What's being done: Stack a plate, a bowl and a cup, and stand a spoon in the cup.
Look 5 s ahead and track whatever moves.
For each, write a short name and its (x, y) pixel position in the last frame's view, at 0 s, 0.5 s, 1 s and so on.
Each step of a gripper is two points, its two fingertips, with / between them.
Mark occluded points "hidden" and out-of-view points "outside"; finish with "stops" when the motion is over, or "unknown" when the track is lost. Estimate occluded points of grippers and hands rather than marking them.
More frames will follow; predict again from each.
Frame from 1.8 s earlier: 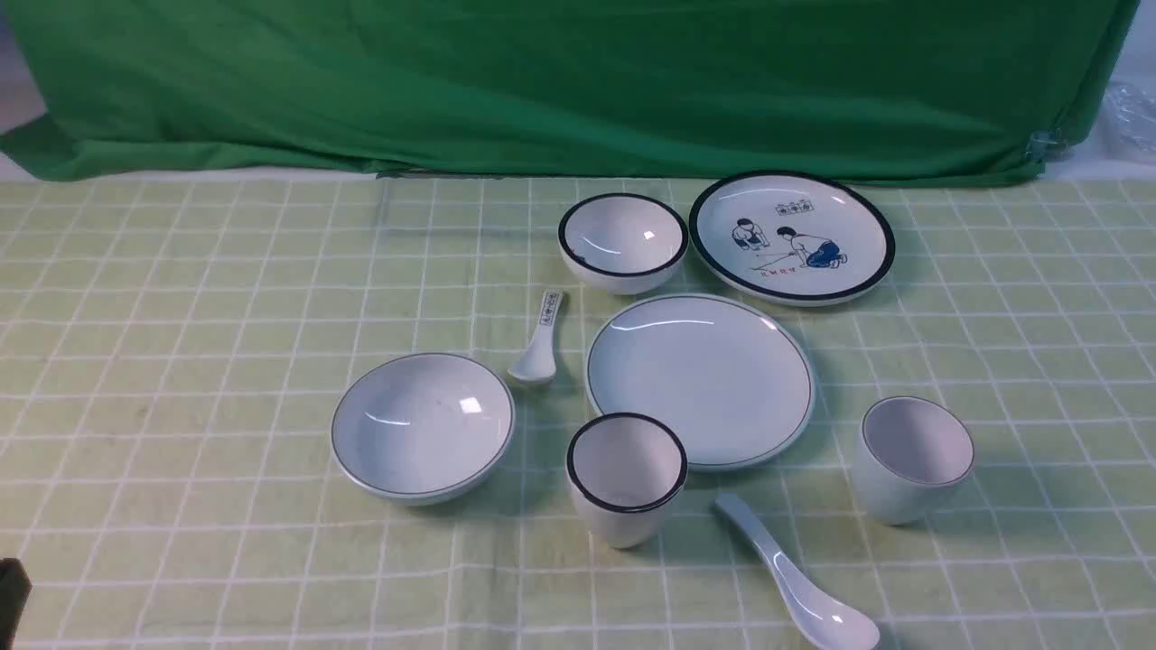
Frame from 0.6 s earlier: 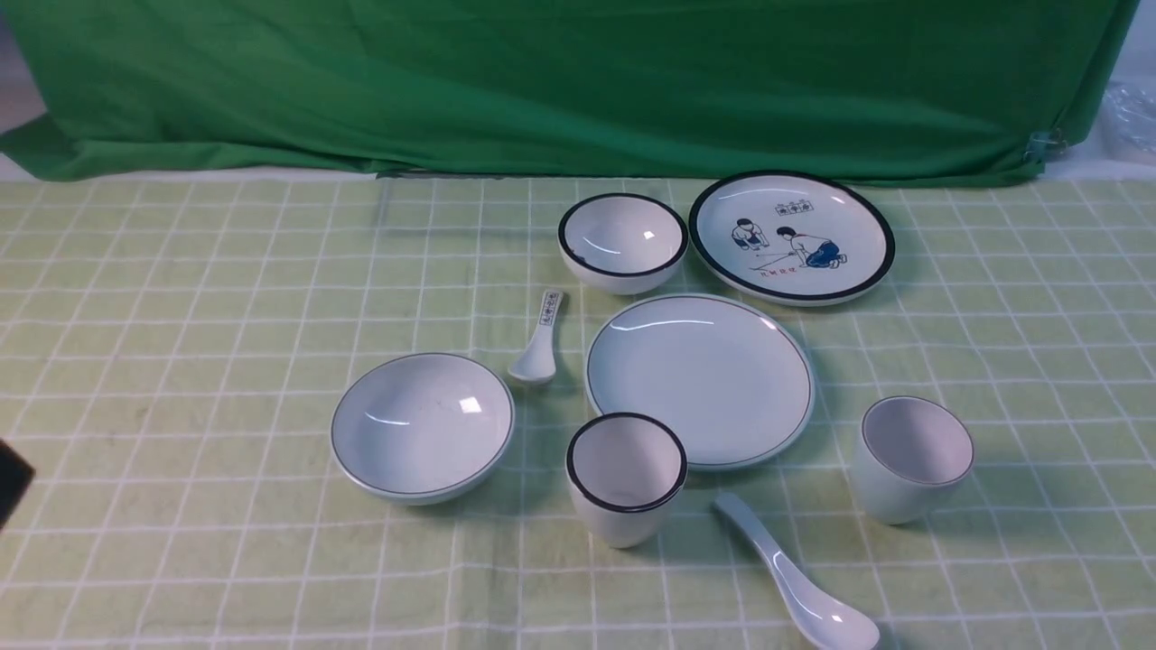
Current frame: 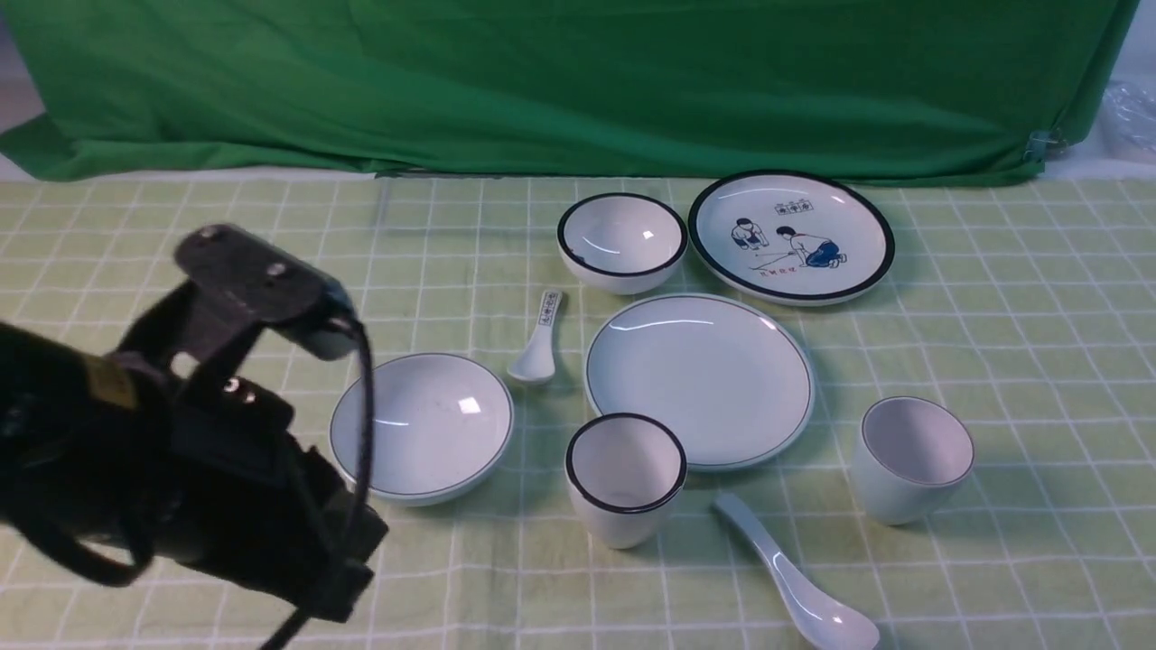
pale blue bowl: (423, 428) (423, 428) (423, 425) (413, 424) (510, 381) (671, 325) (700, 357) (712, 365) stops
pale blue cup: (912, 460) (912, 460) (912, 460) (912, 460) (912, 460) (912, 460) (912, 460) (912, 460) (912, 437) (911, 412) (895, 388)
robot's left gripper: (368, 536)/(370, 537) (406, 510)/(412, 517) (399, 486)/(431, 534) (429, 508)/(443, 535) (487, 376)/(490, 379) (721, 383)/(723, 387) (731, 412)/(733, 417) (736, 402)/(764, 448) (685, 214)/(685, 214) (419, 451)/(419, 451) (394, 494)/(394, 494)
robot's right gripper: outside outside outside outside outside outside outside (1127, 534)/outside (969, 458)/(1003, 442) (849, 503)/(886, 478) (821, 342)/(831, 336)

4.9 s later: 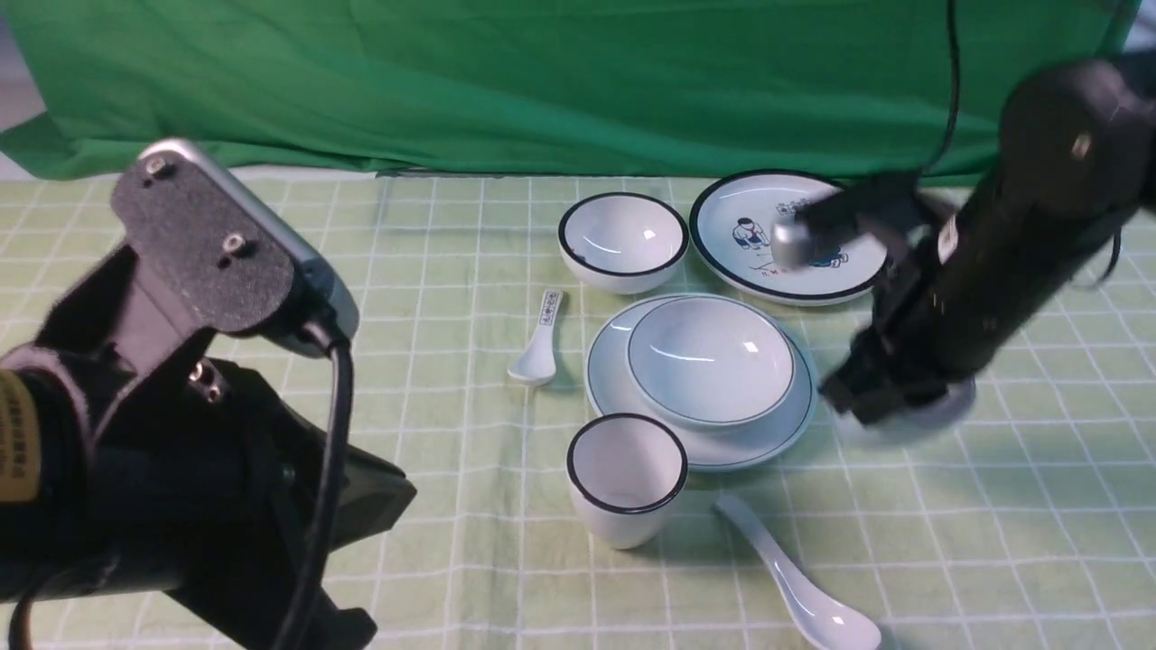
pale blue cup: (910, 392) (835, 374) (760, 356) (715, 344) stops
large pale blue spoon: (798, 578) (798, 578) (798, 578) (798, 578) (798, 578) (798, 578) (798, 578) (781, 442) (753, 232) (717, 246) (699, 273)
robot's left gripper: (394, 494)/(394, 494) (411, 519)/(411, 519) (409, 531)/(409, 531) (408, 535)/(408, 535) (407, 534)/(407, 534) (438, 488)/(438, 488) (440, 487)/(441, 487) (440, 487)/(441, 487) (444, 475)/(444, 476) stops
robot's right gripper: (852, 415)/(861, 409) (695, 367)/(703, 362) (687, 367)/(695, 361) (665, 360)/(710, 330) (796, 384)/(843, 352) (750, 540)/(795, 516) (733, 553)/(776, 531) (761, 586)/(779, 574) (711, 168)/(736, 160) (671, 202)/(694, 197) (668, 241)/(705, 231)

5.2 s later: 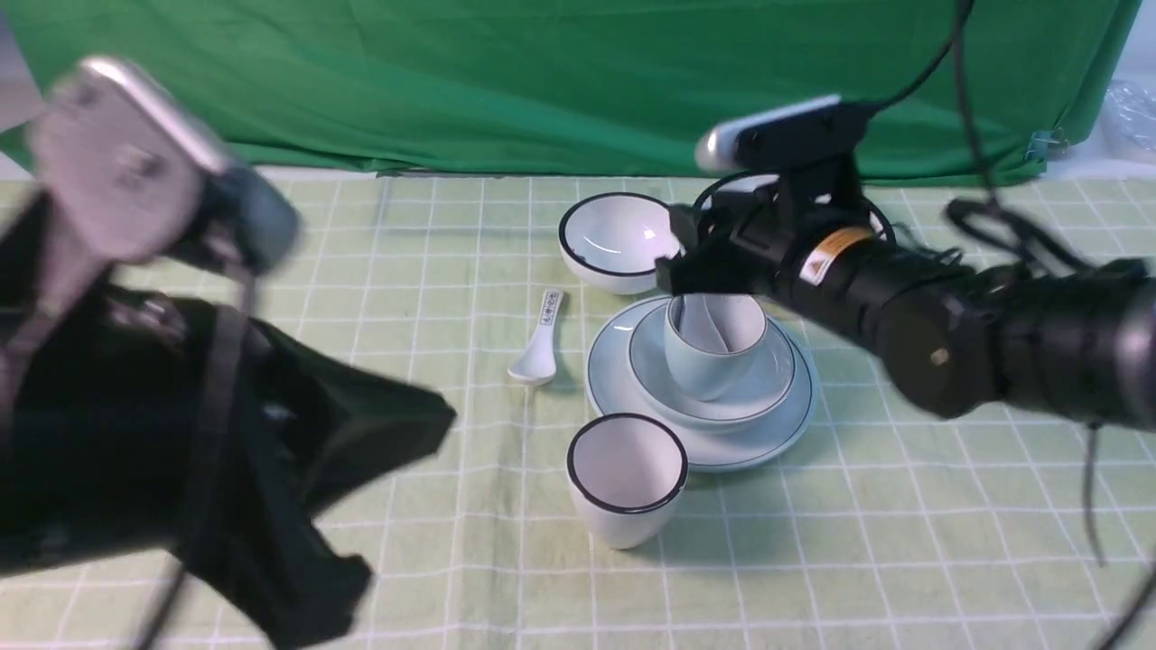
robot's left gripper: (432, 425)/(432, 425) (159, 455)/(159, 455) (295, 647)/(295, 647) outside outside outside (230, 571)/(230, 571) (22, 571)/(23, 571) stops
robot's right gripper: (676, 214)/(717, 204) (906, 345)/(911, 342) (1008, 464)/(1016, 459) outside outside outside outside outside outside stops

